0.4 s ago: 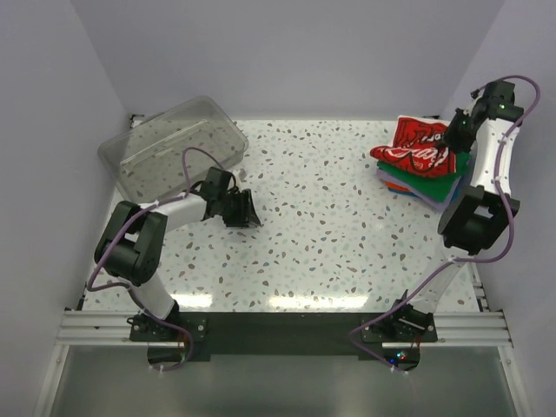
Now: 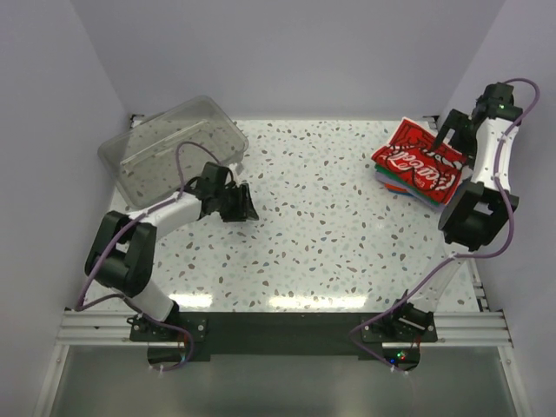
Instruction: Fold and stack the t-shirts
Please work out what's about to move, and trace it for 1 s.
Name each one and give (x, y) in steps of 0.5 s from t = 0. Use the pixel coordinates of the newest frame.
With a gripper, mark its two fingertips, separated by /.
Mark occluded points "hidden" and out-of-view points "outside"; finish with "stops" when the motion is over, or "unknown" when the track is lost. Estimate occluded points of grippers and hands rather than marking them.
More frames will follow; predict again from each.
robot's left gripper: (246, 219)/(258, 217) (235, 198)/(249, 197) (218, 203)/(233, 201)
robot's right gripper: (436, 149)/(464, 163) (441, 151)/(473, 166) (358, 197)/(388, 201)

